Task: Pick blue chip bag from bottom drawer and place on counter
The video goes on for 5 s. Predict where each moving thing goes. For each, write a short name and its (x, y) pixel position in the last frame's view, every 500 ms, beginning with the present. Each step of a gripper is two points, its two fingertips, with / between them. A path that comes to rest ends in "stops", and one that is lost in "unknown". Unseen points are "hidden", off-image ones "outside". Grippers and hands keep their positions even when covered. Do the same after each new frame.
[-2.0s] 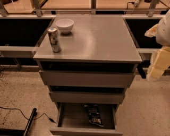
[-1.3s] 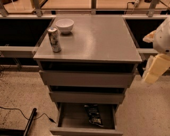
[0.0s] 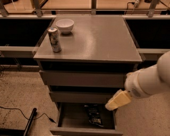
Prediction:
robot gripper with yellow fingers: (107, 108)/(127, 75) (95, 106)/(115, 81) (89, 106)/(109, 85) (86, 106)/(106, 87) (86, 106)/(105, 90) (87, 107)/(105, 92) (88, 108)/(105, 93) (89, 112)/(104, 100) (87, 115)/(104, 103) (87, 117)/(103, 105) (90, 122)/(105, 110)

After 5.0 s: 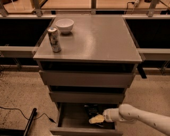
robot gripper with yellow fingers: (90, 122)/(105, 110) (89, 120)/(104, 109) (89, 121)/(105, 108) (89, 122)/(105, 108) (90, 124)/(104, 107) (90, 124)/(104, 107) (87, 126)/(100, 107) (87, 125)/(98, 106) (88, 123)/(97, 107) (90, 120)/(97, 109) (92, 116)/(96, 110)

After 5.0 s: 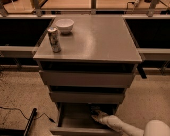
blue chip bag: (96, 113) (95, 113) (95, 113) (96, 113) (99, 116) (98, 116) (97, 116) (97, 115) (97, 114) (95, 103) (93, 84)
robot gripper with yellow fingers: (92, 116)/(96, 110) (92, 115)/(94, 112) (93, 114)/(94, 112) (95, 115)/(96, 112) (100, 119)/(100, 116) (99, 119)/(100, 116) (100, 120)/(100, 117) (102, 120)/(102, 118) (104, 121)/(104, 118) (103, 111)/(103, 108) (103, 91)/(102, 87)

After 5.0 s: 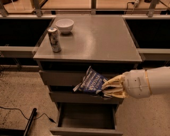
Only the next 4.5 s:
blue chip bag: (93, 84) (95, 78) (96, 66) (97, 50) (100, 41) (103, 35) (107, 29) (107, 34) (106, 40) (106, 44)
robot gripper with yellow fingers: (103, 91)/(102, 87) (103, 85)/(102, 81) (104, 71)/(103, 67) (105, 53)/(103, 49) (106, 42)/(104, 39) (107, 35)/(106, 32) (108, 28)/(107, 25) (110, 32)/(107, 16) (112, 36)/(107, 6) (113, 39)/(107, 0)

